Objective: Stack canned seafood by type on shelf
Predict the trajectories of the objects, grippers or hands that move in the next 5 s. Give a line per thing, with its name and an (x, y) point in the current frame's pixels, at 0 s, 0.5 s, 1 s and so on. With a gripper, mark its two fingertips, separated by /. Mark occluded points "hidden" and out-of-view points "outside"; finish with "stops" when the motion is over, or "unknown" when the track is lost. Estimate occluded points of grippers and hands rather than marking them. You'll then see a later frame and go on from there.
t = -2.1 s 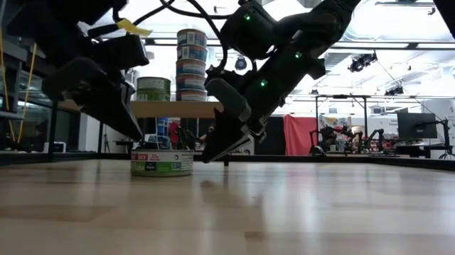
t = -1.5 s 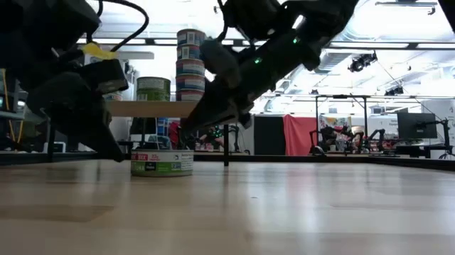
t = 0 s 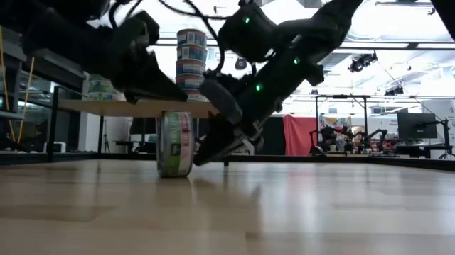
green-labelled tuna can: (175, 145) (175, 144) (175, 144) (175, 144) (175, 145) (174, 145) (172, 144) (171, 103) (168, 22) (138, 21) (114, 22)
robot's left gripper: (186, 90)/(186, 90) (167, 46)/(167, 46) outside (184, 39)/(151, 29) (202, 87)/(164, 83) (188, 107)/(148, 103) (192, 120)/(155, 120) (181, 110)/(164, 108) (153, 16)/(150, 9) outside/(121, 1) (116, 10)/(114, 17)
robot's right gripper: (195, 163)/(195, 163) (229, 125)/(229, 125) (334, 113)/(334, 113) (346, 108)/(346, 108) (344, 109)/(344, 109) (343, 109)/(343, 109) (341, 109)/(341, 109) (342, 109)/(342, 109) (343, 115)/(343, 115) (339, 117)/(339, 117) (337, 117)/(337, 117)

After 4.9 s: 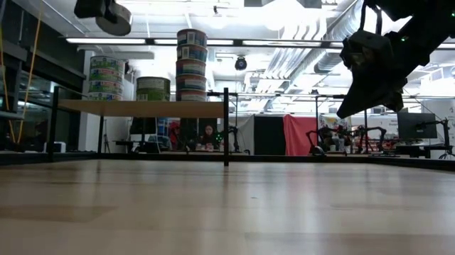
green-labelled tuna can: (114, 20) (110, 29) (106, 39) (103, 46) (105, 48) (107, 49) (107, 49) (107, 49) (107, 50) stops
robot's left gripper: (116, 7)/(115, 14) (106, 21)/(106, 28) (108, 32)/(108, 39) (105, 37)/(103, 44) (107, 38)/(106, 47) (112, 37)/(109, 50) (113, 35)/(113, 46) (106, 43)/(106, 52) (107, 34)/(109, 41) (108, 35)/(109, 42) (112, 11)/(120, 9)
robot's right gripper: (337, 117)/(337, 117) (336, 116)/(336, 116) (336, 116)/(336, 116) (327, 109)/(327, 109) (327, 109)/(327, 109) (327, 109)/(327, 109) (327, 109)/(327, 109) (323, 105)/(323, 105) (322, 103)/(322, 103) (322, 103)/(322, 103) (318, 97)/(318, 97)

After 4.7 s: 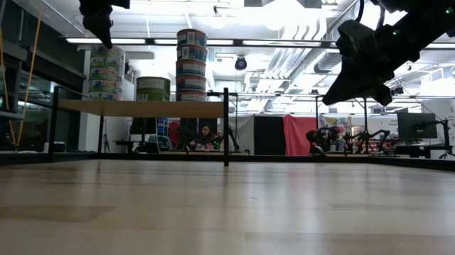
robot's left gripper: (109, 34)/(110, 42) outside outside (128, 28)/(128, 28) (121, 39)/(121, 39) (121, 40)/(121, 40) (121, 40)/(121, 40) (121, 40)/(121, 40) (119, 39)/(119, 39) (108, 17)/(108, 17) (108, 17)/(108, 17)
robot's right gripper: (322, 103)/(322, 103) (303, 71)/(303, 71) (304, 11)/(304, 11) outside (314, 15)/(314, 15) (319, 45)/(319, 45) (349, 40)/(349, 40) (350, 105)/(349, 105) (355, 88)/(355, 88) (358, 57)/(358, 58) (358, 62)/(358, 62)

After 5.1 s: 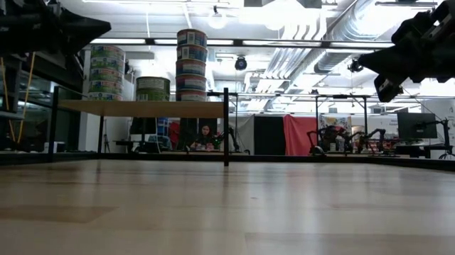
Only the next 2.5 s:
robot's left gripper: (108, 17)/(108, 17) (113, 49)/(113, 49) (99, 40)/(99, 40) stops

